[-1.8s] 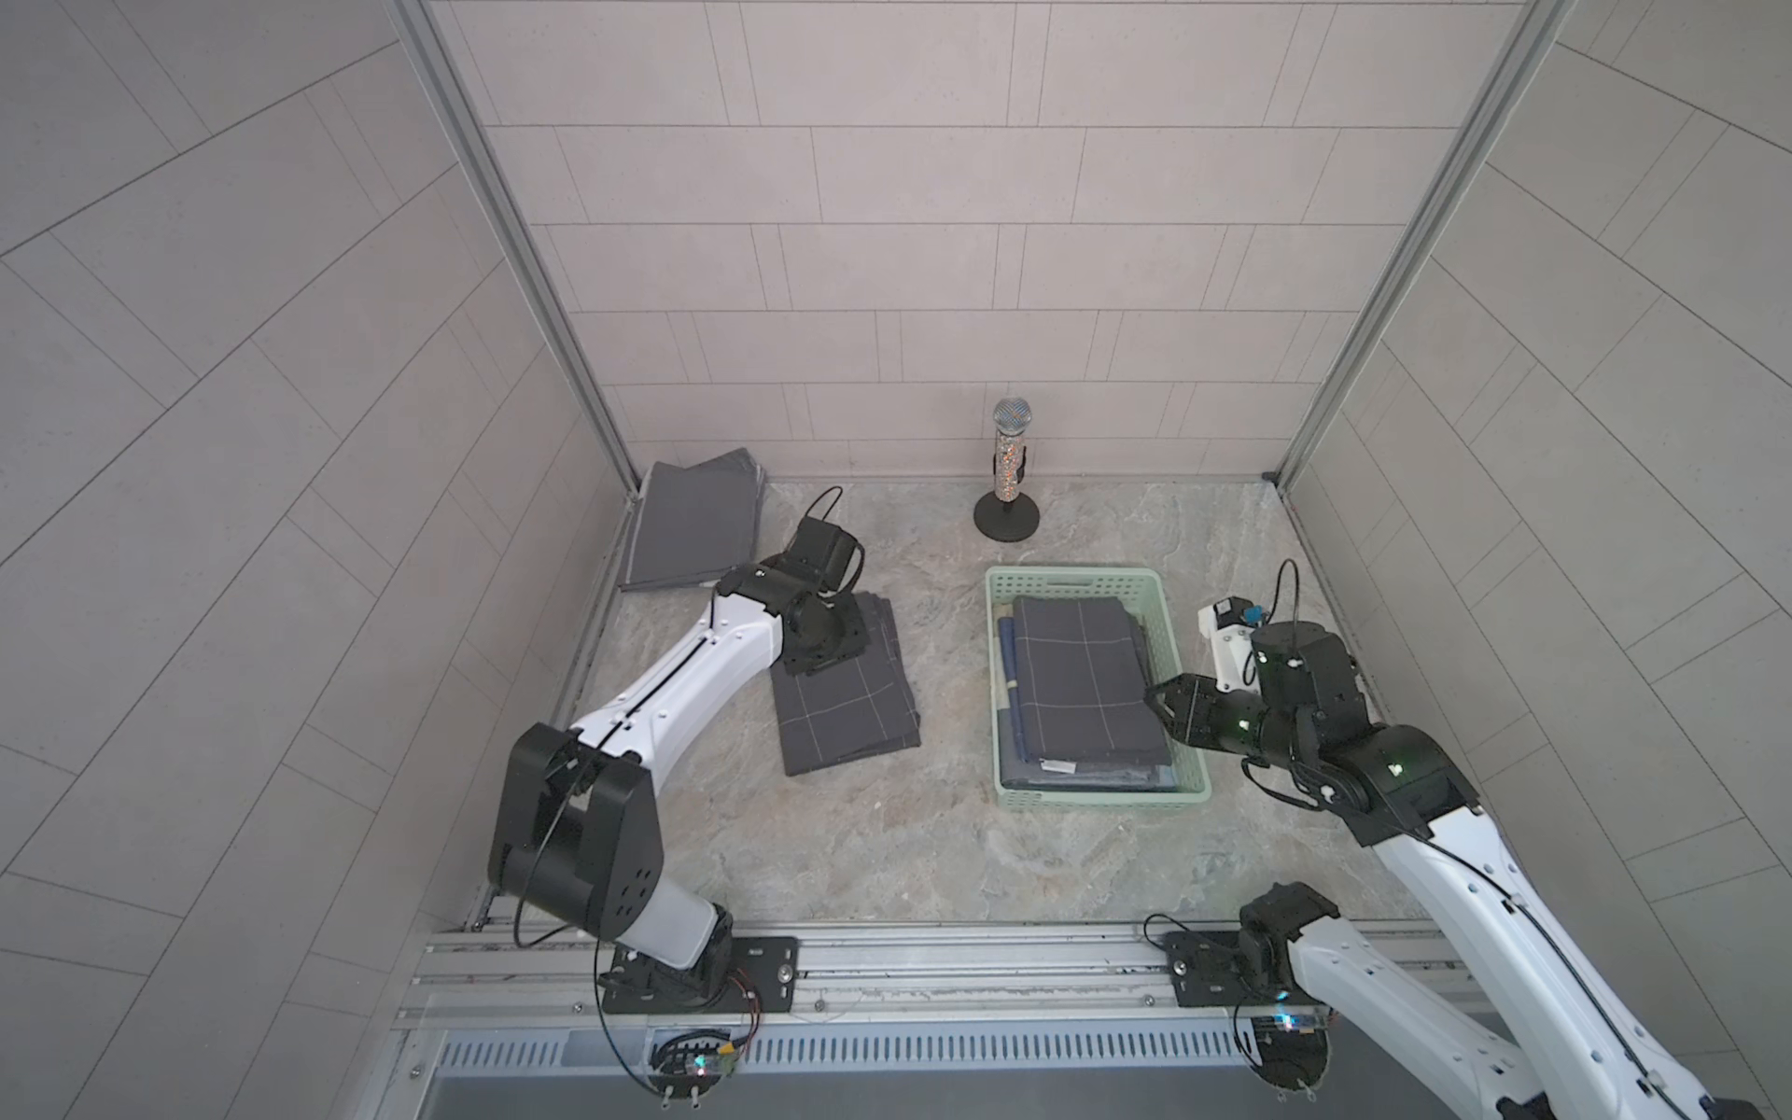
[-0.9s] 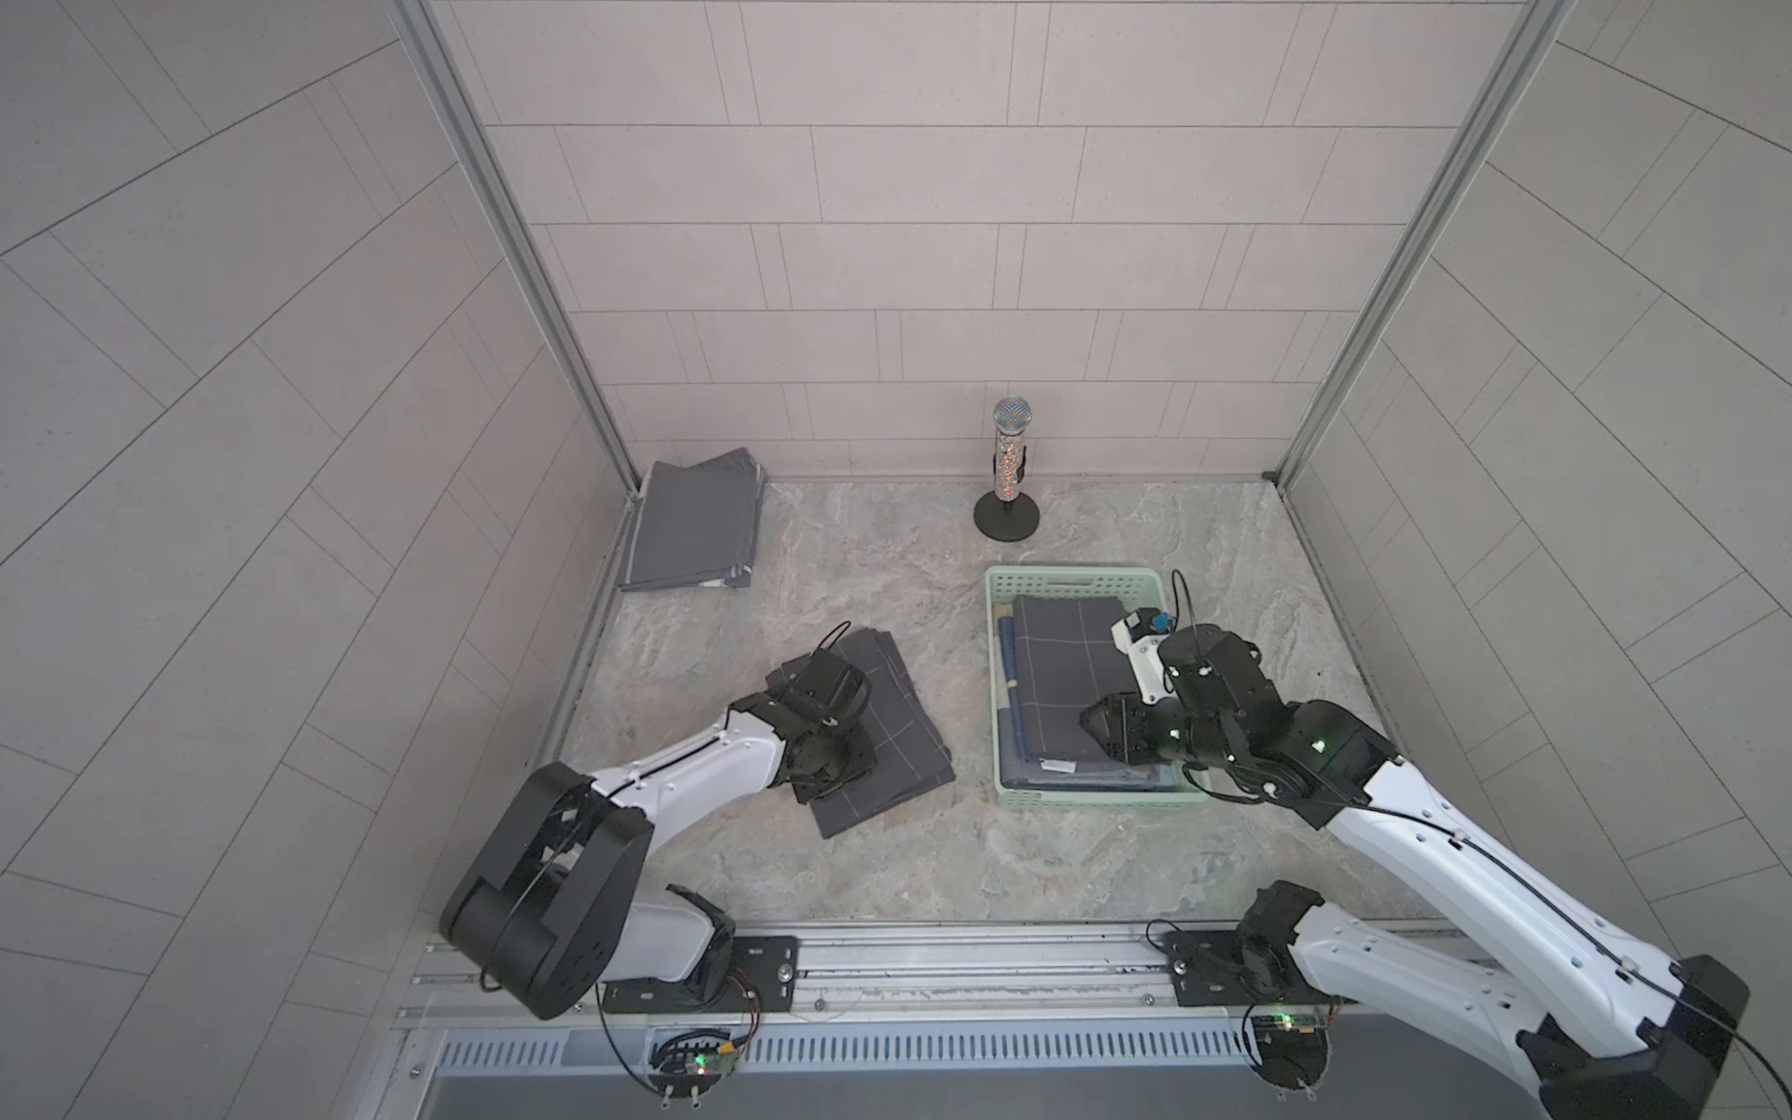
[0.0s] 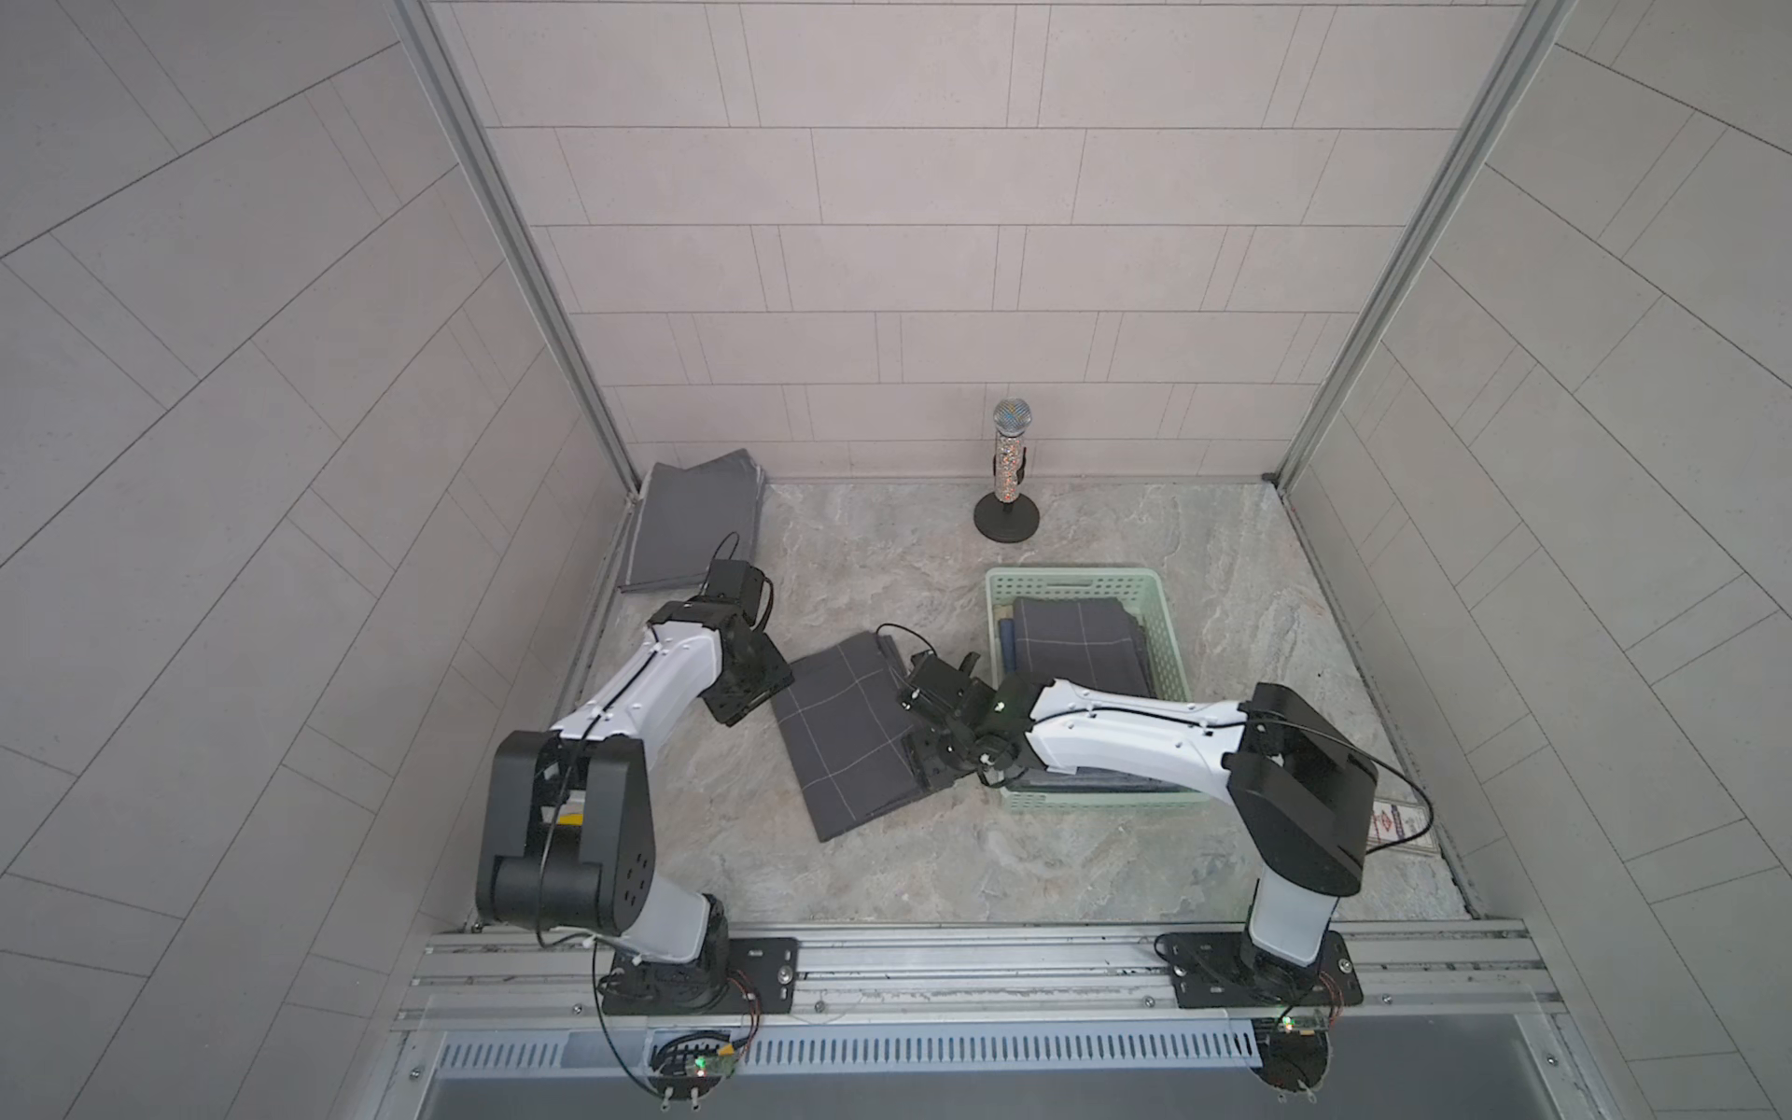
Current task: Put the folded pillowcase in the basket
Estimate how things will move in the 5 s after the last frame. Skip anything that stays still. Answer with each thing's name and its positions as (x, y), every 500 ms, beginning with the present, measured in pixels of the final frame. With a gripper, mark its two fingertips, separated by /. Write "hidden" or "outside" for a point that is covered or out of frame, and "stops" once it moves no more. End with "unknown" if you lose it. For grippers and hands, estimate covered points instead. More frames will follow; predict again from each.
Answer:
dark checked folded pillowcase: (860, 731) (862, 731) (862, 728) (862, 728) (865, 728) (924, 685) (1019, 657) (1094, 672) stops
left gripper: (736, 722)/(790, 680) (739, 725)/(787, 686) (739, 711)/(784, 672) (755, 711)/(793, 671) (772, 698)/(791, 676) (838, 643)/(849, 626) (948, 603)/(957, 588) (1037, 611)/(1049, 601) (1015, 616)/(1042, 608) (951, 594)/(998, 583) (800, 574)/(845, 555)
right gripper: (930, 787)/(907, 739) (921, 787)/(902, 742) (921, 782)/(906, 747) (919, 779)/(909, 754) (918, 776)/(910, 758) (990, 748)/(984, 730) (1089, 736)/(1084, 717) (1158, 751)/(1152, 734) (1165, 751)/(1158, 724) (1164, 742)/(1155, 702) (1129, 740)/(1118, 711)

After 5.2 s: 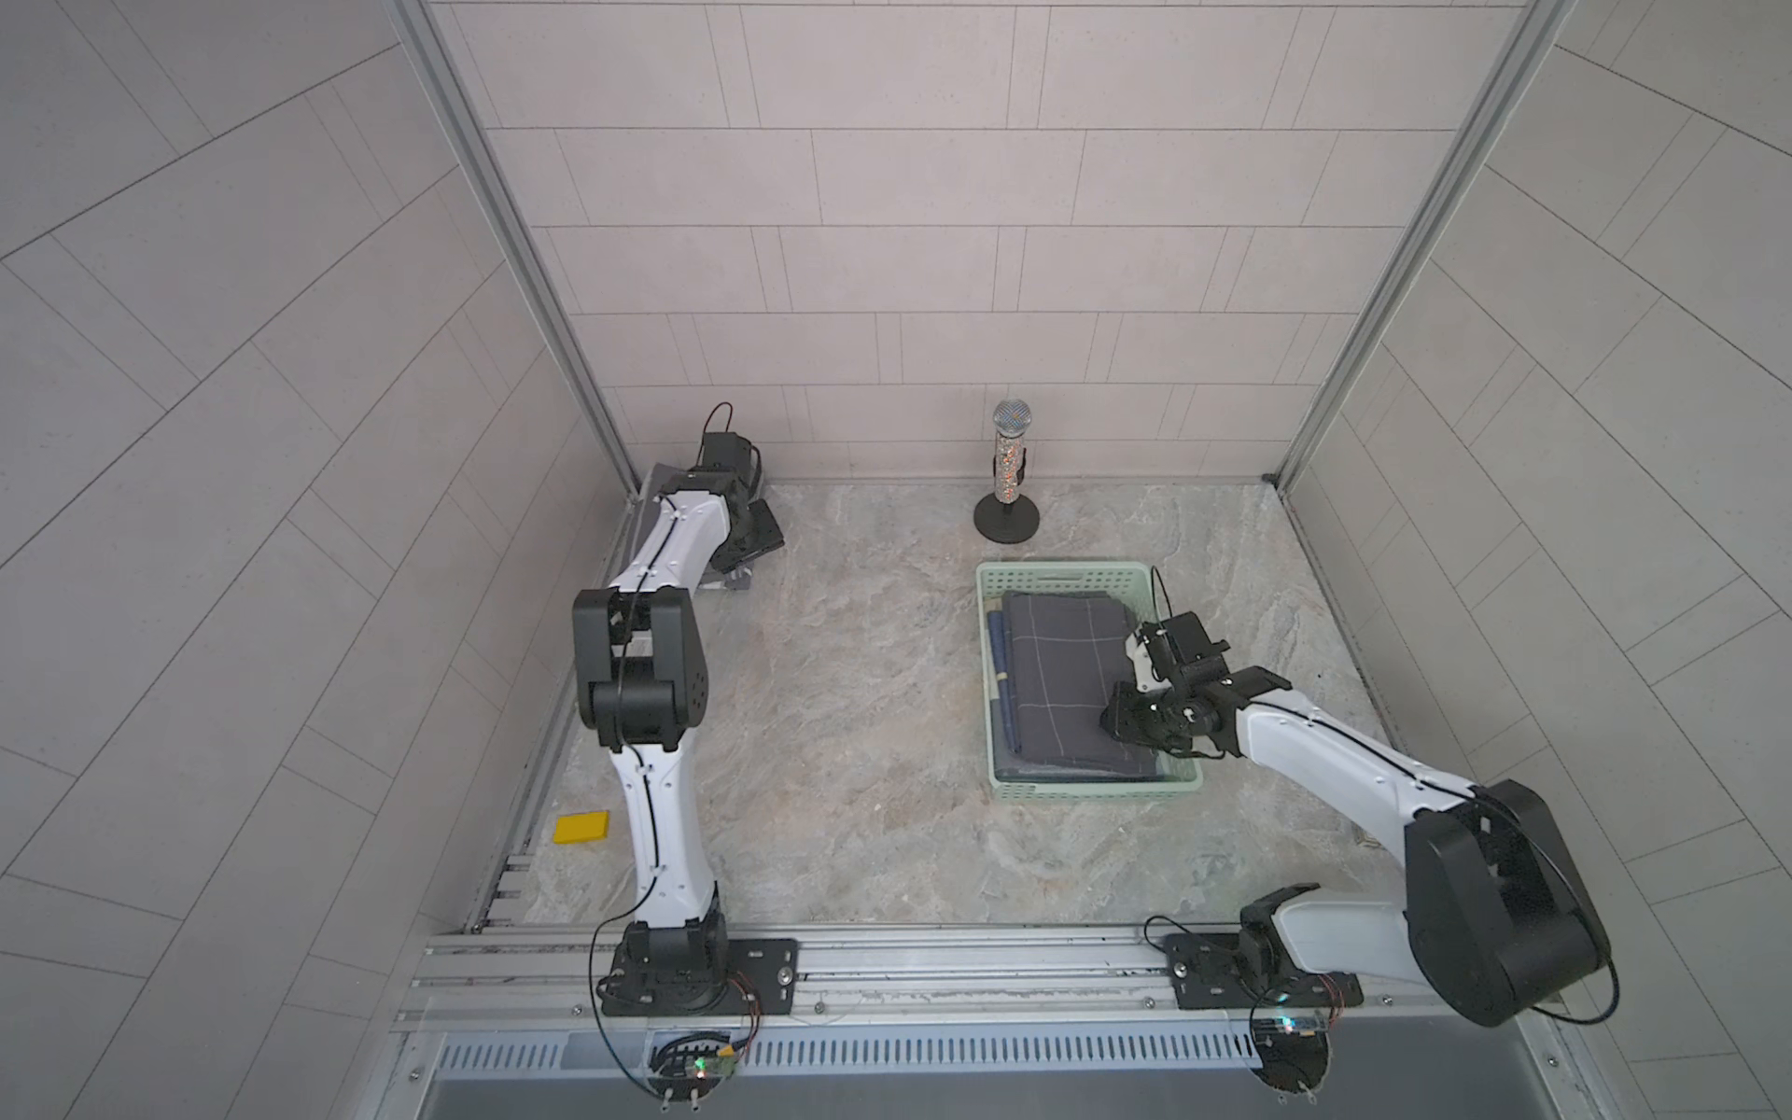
plain grey folded pillowcase: (694, 524) (695, 525) (729, 570) (810, 657) (828, 686) (842, 689) (860, 697) stops
left gripper: (739, 566)/(784, 543) (735, 561)/(772, 542) (750, 631)/(767, 620) (827, 733)/(844, 722) (811, 755)/(860, 717) (842, 776)/(895, 731) (851, 787)/(907, 736) (753, 667)/(807, 619) (750, 644)/(804, 605) (750, 644)/(792, 607) (755, 646)/(789, 613)
right gripper: (1114, 739)/(1103, 714) (1115, 733)/(1101, 708) (1131, 731)/(1114, 697) (1152, 731)/(1133, 688) (1125, 749)/(1099, 704) (1111, 755)/(1082, 711) (1109, 756)/(1081, 711) (983, 776)/(955, 731) (927, 781)/(905, 739) (915, 791)/(900, 744) (910, 789)/(899, 750)

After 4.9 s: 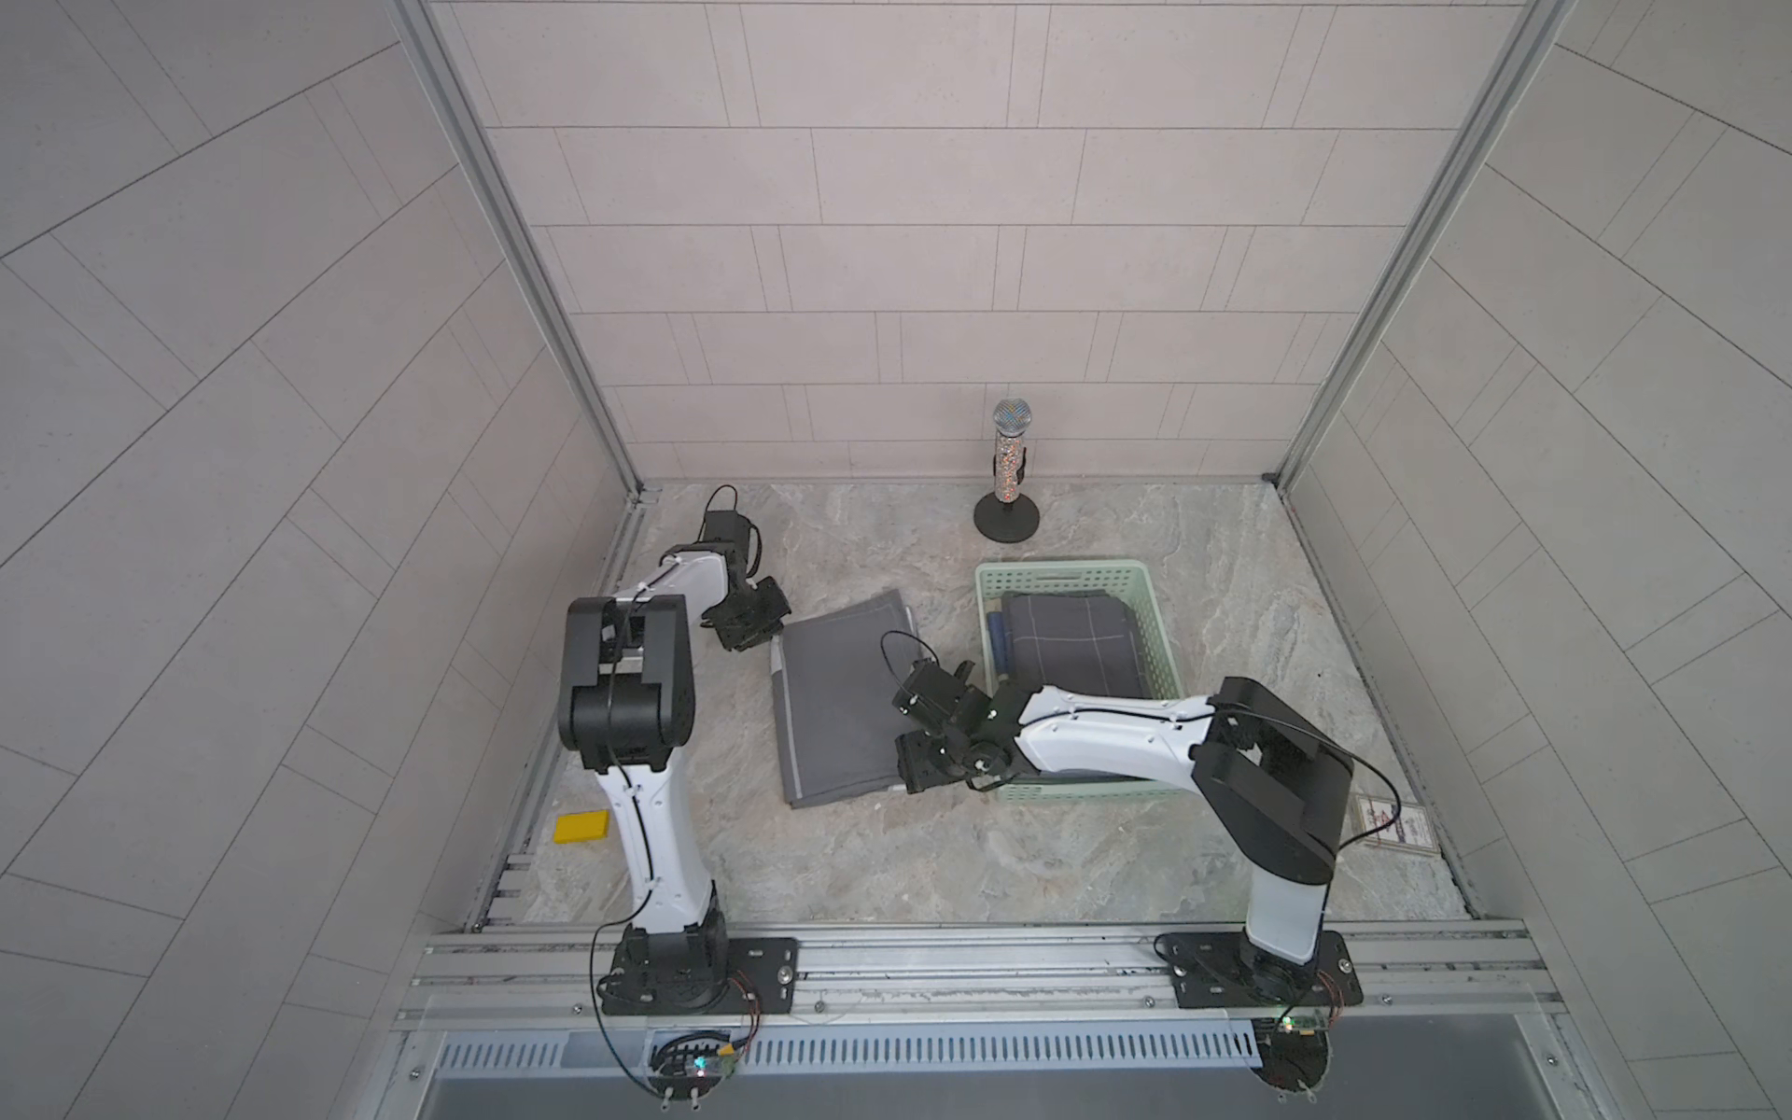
plain grey folded pillowcase: (854, 697) (854, 699) (852, 698) (972, 662) (1074, 656) (1092, 668) (1089, 675) (1089, 675) (1089, 675) (1071, 686) (988, 684)
light green plastic basket: (1084, 675) (1084, 675) (1084, 675) (1086, 675) (1086, 675) (1086, 675) (1086, 675) (1086, 675) (1086, 675) (1066, 686) (983, 684)
left gripper: (753, 647)/(790, 610) (764, 645)/(785, 621) (763, 625)/(776, 608) (873, 588)/(884, 573) (983, 573)/(996, 561) (1002, 586)/(1016, 576) (975, 594)/(1015, 579) (981, 644)/(1011, 634) (988, 673)/(1004, 669) (968, 676)/(982, 674) (887, 671)/(901, 668)
right gripper: (910, 790)/(899, 748) (908, 785)/(899, 759) (918, 782)/(909, 762) (1049, 744)/(1042, 725) (1142, 741)/(1137, 724) (1158, 751)/(1152, 734) (1163, 760)/(1151, 728) (1149, 755)/(1137, 725) (1149, 739)/(1136, 702) (1189, 738)/(1171, 689) (1194, 741)/(1172, 691)

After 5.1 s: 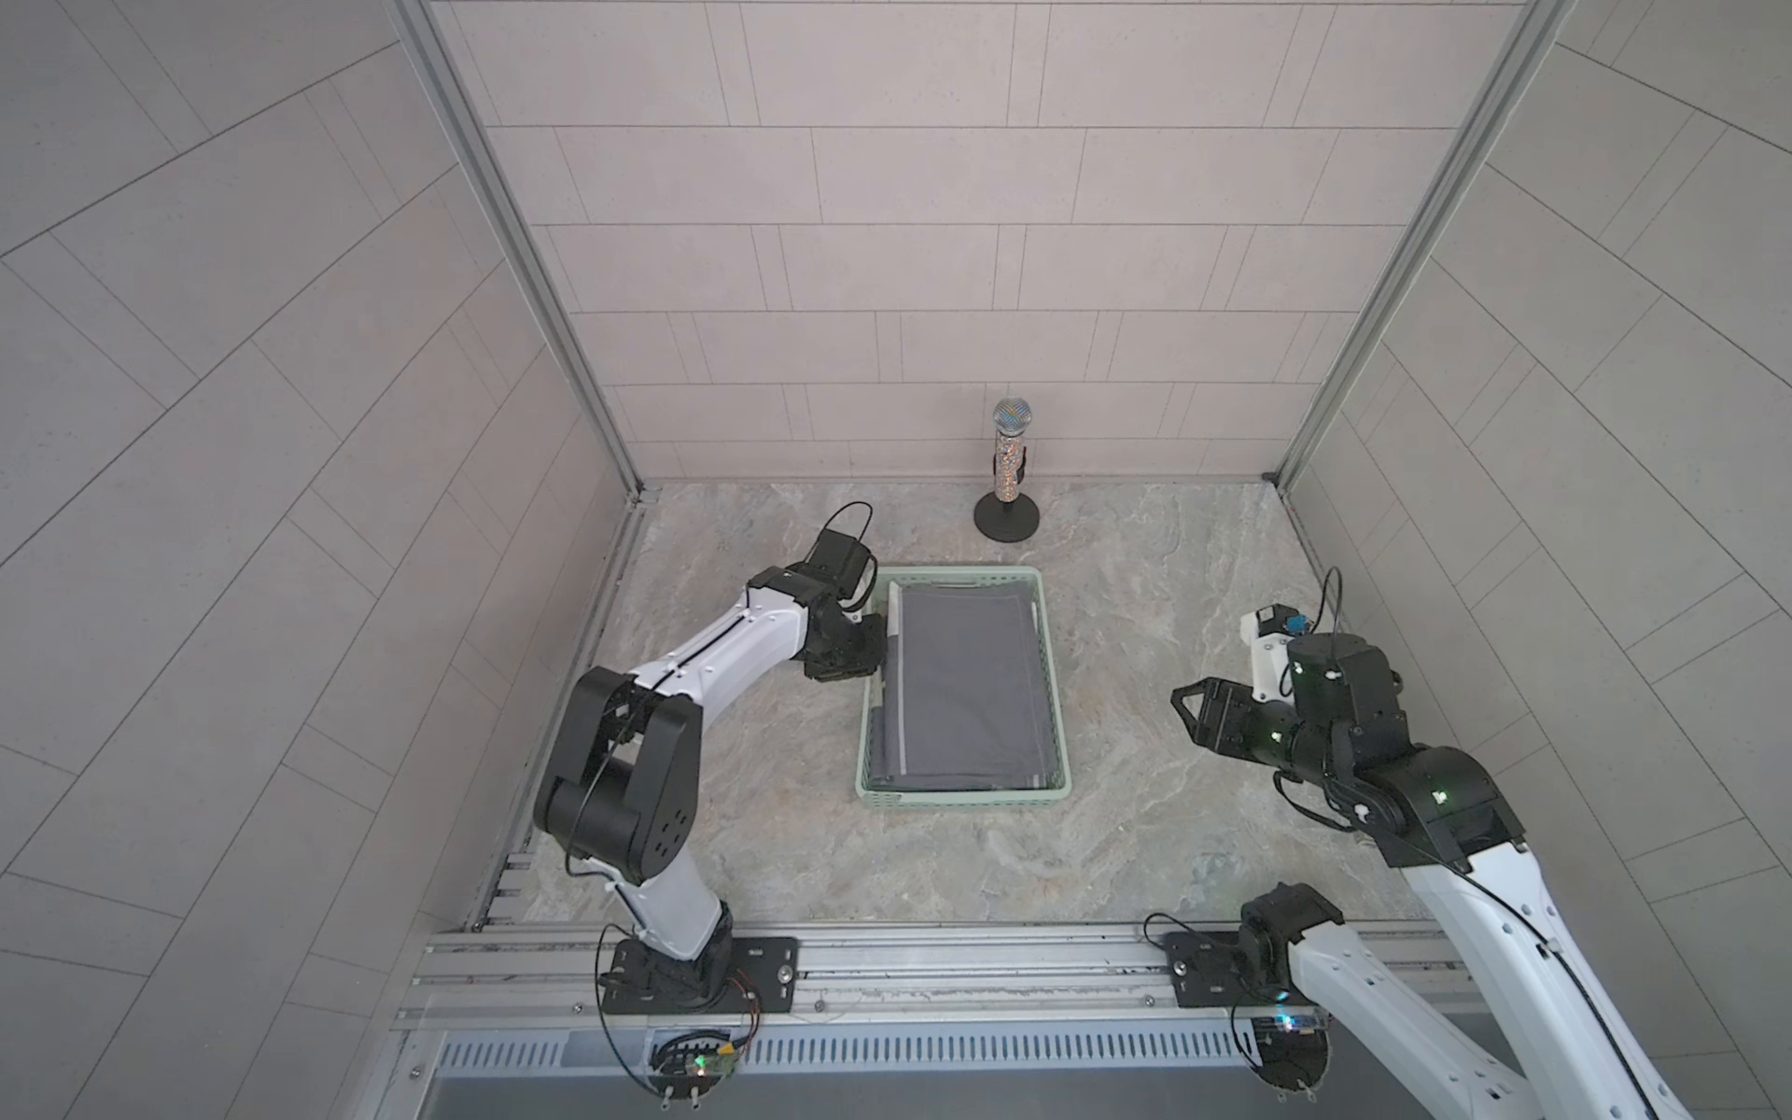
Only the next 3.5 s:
left gripper: (868, 669)/(882, 666) (770, 643)/(807, 634) (686, 610)/(739, 596) (644, 678)/(742, 641) (664, 655)/(767, 630) (651, 665)/(752, 632) (677, 646)/(777, 631) (686, 644)/(784, 633)
right gripper: (1193, 742)/(1170, 692) (1190, 677)/(1184, 623) (1165, 638)/(1176, 588) (1154, 689)/(1156, 641) (1151, 694)/(1154, 650) (1153, 672)/(1161, 627) stops

